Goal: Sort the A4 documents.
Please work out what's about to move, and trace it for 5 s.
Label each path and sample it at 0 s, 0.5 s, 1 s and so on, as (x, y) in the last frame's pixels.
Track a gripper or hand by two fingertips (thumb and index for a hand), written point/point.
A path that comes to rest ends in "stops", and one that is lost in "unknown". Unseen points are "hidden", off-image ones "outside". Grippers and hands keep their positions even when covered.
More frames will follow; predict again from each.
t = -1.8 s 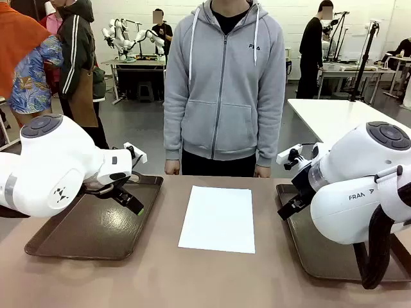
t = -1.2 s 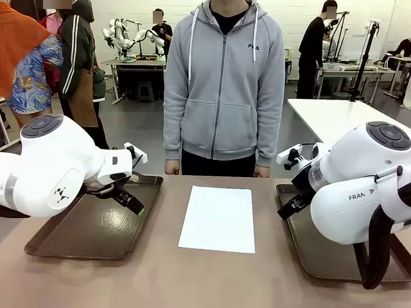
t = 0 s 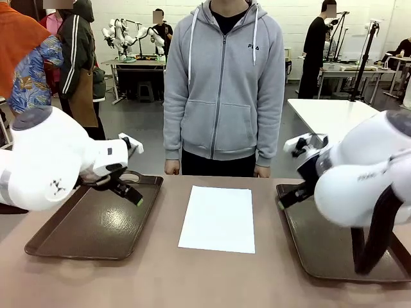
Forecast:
white A4 sheet: (220, 218) (220, 218) (220, 218) (220, 218) (220, 218) (220, 218) (220, 218) (218, 216) (207, 204) (206, 183) (212, 157)
hand on the left: (177, 173)/(172, 175) (177, 173)/(171, 175) (177, 173)/(171, 175) (176, 174)/(171, 175) (173, 174)/(167, 174) (180, 173)/(173, 176) (195, 171)/(185, 180) (203, 190)/(189, 192) (193, 178)/(181, 180) (188, 163)/(178, 166) (185, 147)/(177, 150)
hand on the right: (256, 176)/(261, 178) (256, 176)/(261, 178) (256, 176)/(261, 178) (255, 176)/(261, 178) (258, 176)/(263, 178) (258, 177)/(264, 181) (257, 178)/(262, 187) (244, 182)/(253, 194) (243, 173)/(250, 187) (238, 161)/(246, 172) (231, 147)/(240, 152)
robot's left gripper: (139, 203)/(119, 190) (112, 182)/(98, 171) (69, 169)/(60, 158) (64, 160)/(57, 149) (75, 167)/(69, 155) stops
robot's right gripper: (305, 194)/(281, 205) (351, 154)/(329, 160) (370, 149)/(350, 153) (367, 153)/(348, 158) (372, 154)/(352, 157) stops

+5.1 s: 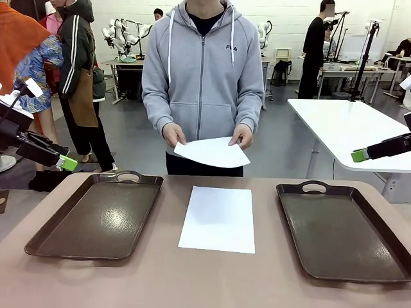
white A4 sheet: (213, 152) (209, 157) (220, 154) (215, 155) (207, 159) (205, 161) (207, 162) (210, 163) (213, 162) stops
hand on the left: (185, 144)/(177, 147) (187, 141)/(180, 149) (193, 148)/(186, 151) (189, 148)/(181, 150) (182, 152)/(174, 155) (179, 153)/(171, 155) (183, 152)/(175, 154) (187, 152)/(179, 154) (190, 151)/(182, 153) stops
hand on the right: (230, 144)/(239, 148) (236, 146)/(244, 149) (240, 146)/(249, 150) (261, 157)/(273, 160) (321, 174)/(347, 183) (318, 175)/(345, 183) (321, 176)/(347, 184) (324, 177)/(350, 186) (326, 177)/(352, 186) stops
robot's right gripper: (373, 153)/(353, 157) (373, 153)/(353, 157) (373, 153)/(353, 157) (373, 153)/(353, 157) (373, 153)/(353, 157) (373, 153)/(353, 157) (373, 153)/(353, 157) (372, 154)/(353, 158) (330, 173)/(313, 163) (282, 170)/(270, 152) (260, 174)/(255, 151)

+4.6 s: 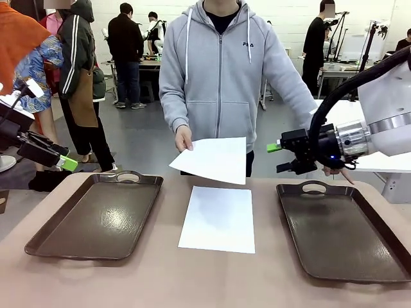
white A4 sheet: (214, 159) (214, 159) (213, 159) (213, 158) (213, 160) (213, 160) (213, 160) (214, 160) (213, 165) (225, 173) (226, 174)
hand on the left: (191, 150)/(184, 153) (191, 150)/(183, 153) (191, 150)/(183, 153) (191, 150)/(183, 153) (191, 151)/(183, 153) (191, 151)/(183, 153) (191, 151)/(183, 153) (192, 151)/(184, 153) (191, 151)/(185, 156) (189, 165)/(185, 170) (180, 171)/(176, 174)
robot's right gripper: (276, 169)/(267, 150) (256, 176)/(251, 153) (242, 175)/(238, 151) (239, 174)/(235, 150) (233, 173)/(230, 149) (228, 171)/(226, 155) (227, 165)/(226, 160) stops

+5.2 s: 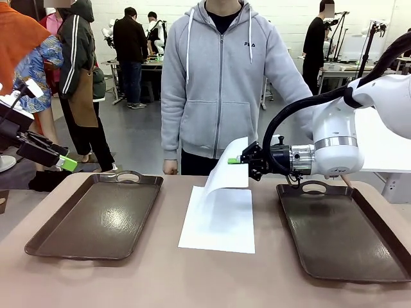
white A4 sheet: (225, 173) (252, 178) (286, 188) (313, 203) (316, 212) (322, 219) (329, 222) (335, 225) (338, 226) stops
hand on the right: (327, 177)/(351, 187) (327, 177)/(351, 187) (328, 175)/(352, 186) (329, 174)/(354, 185) (330, 174)/(355, 184) (331, 175)/(356, 183) (332, 175)/(358, 183) (333, 175)/(358, 184) (333, 175)/(358, 184) (321, 166)/(342, 174) (301, 150)/(314, 157)
robot's right gripper: (228, 162)/(228, 162) (245, 171)/(245, 170) (296, 179)/(296, 179) (318, 188)/(318, 188) (319, 198)/(319, 197) (328, 208)/(328, 207) (338, 213)/(338, 213) (345, 219)/(345, 219) (349, 223)/(349, 223) (351, 226)/(347, 223) (360, 227)/(346, 216)

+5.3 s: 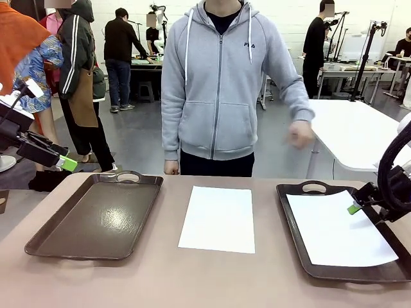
hand on the left: (176, 173)/(171, 175) (176, 173)/(171, 174) (176, 173)/(172, 174) (177, 173)/(172, 174) (178, 173)/(173, 174) (178, 173)/(173, 174) (177, 173)/(172, 174) (177, 173)/(172, 174) (177, 173)/(171, 174) (177, 173)/(171, 174) (184, 170)/(181, 174)
hand on the right: (289, 141)/(297, 146) (270, 161)/(276, 166) (257, 173)/(262, 177) (255, 172)/(260, 176) (254, 171)/(259, 175) (254, 171)/(258, 175) (253, 171)/(258, 175) (253, 171)/(257, 175) (252, 171)/(257, 175) (252, 171)/(257, 175) (249, 165)/(253, 171)
robot's right gripper: (371, 225)/(350, 211) (379, 224)/(355, 210) (379, 224)/(356, 210) (379, 224)/(356, 210) (379, 224)/(356, 210) (388, 197)/(365, 189) (377, 154)/(363, 157) (373, 141)/(365, 152) (373, 147)/(367, 157) stops

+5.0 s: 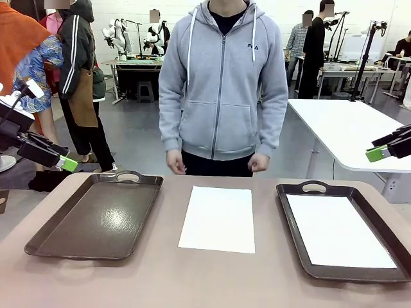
white A4 sheet: (220, 219) (220, 219) (207, 211) (212, 188) (225, 159) (228, 146) (223, 146) (217, 143) (224, 141) stops
hand on the left: (184, 170)/(181, 174) (206, 190)/(189, 193) (192, 180)/(182, 185) (192, 157)/(185, 165) (197, 140)/(190, 141) (201, 133)/(193, 133) (201, 135)/(193, 136) (191, 135)/(187, 141) (150, 150)/(139, 160) (130, 158)/(117, 170) (124, 159)/(110, 171)
hand on the right: (249, 165)/(253, 171) (246, 184)/(252, 191) (247, 177)/(249, 186) (244, 161)/(249, 169) (244, 143)/(253, 147) (246, 139)/(256, 143) (247, 143)/(257, 145) (245, 141)/(256, 143) (251, 140)/(262, 141) (252, 138)/(263, 139) (249, 136)/(261, 137)

